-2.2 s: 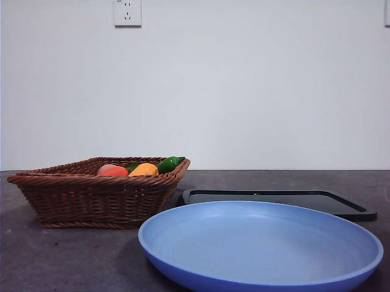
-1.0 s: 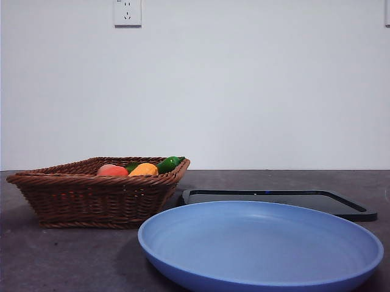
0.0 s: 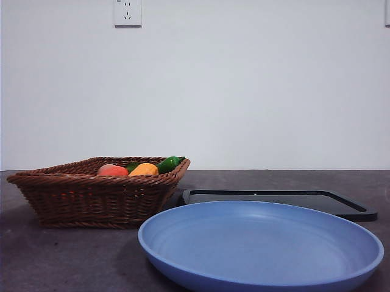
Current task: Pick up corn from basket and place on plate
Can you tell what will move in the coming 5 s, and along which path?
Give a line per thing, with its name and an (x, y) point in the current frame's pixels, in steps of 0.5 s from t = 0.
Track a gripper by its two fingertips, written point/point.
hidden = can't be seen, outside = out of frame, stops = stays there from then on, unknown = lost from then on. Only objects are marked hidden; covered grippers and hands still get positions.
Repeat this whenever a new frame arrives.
blue plate: (261, 248) (261, 248) (261, 248) (263, 249) (279, 248) (304, 209) (320, 142) (324, 117) (325, 115) (325, 115) (314, 130)
orange-yellow corn cob: (143, 175) (143, 175) (143, 175) (143, 175) (143, 175) (143, 175) (143, 175) (143, 175) (143, 175) (144, 173) (144, 137)
left gripper: outside outside outside outside outside (11, 72)/(35, 26) (51, 108)/(91, 72) (97, 148)/(139, 132) (117, 177)/(156, 170) (124, 181)/(154, 176) (127, 139)/(159, 139)
right gripper: outside (358, 99)/(384, 120) (327, 203)/(358, 222) (335, 234)/(351, 239) (346, 225)/(351, 229) (369, 176)/(373, 179) (389, 133)/(389, 136) outside outside outside outside

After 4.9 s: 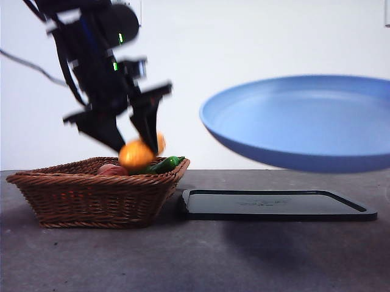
blue plate: (321, 123) (278, 152) (261, 141) (267, 150) (280, 162) (268, 187) (265, 192) stops
orange-yellow corn cob: (141, 151) (188, 92) (250, 125) (262, 137) (278, 150) (264, 176) (261, 183) (259, 183) stops
left gripper: (125, 152)/(156, 153) (166, 99)/(204, 91) (221, 135)/(270, 125) (224, 144)/(277, 128) outside outside outside outside outside outside outside
right gripper: outside (349, 141)/(354, 144) (328, 135)/(332, 138) (332, 143)/(336, 145) (338, 159)/(341, 161) (321, 184)/(324, 187) (319, 180)/(329, 185) (319, 112)/(340, 124) (326, 53)/(342, 64) (338, 74)/(347, 80) (338, 74)/(347, 80)

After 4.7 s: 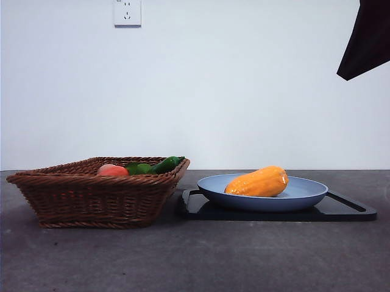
right gripper: (338, 74)/(347, 80) (338, 74)/(347, 80) (338, 74)/(347, 80) (338, 74)/(347, 80) (338, 74)/(347, 80) (341, 66)/(349, 72) (345, 55)/(352, 61) outside outside outside outside

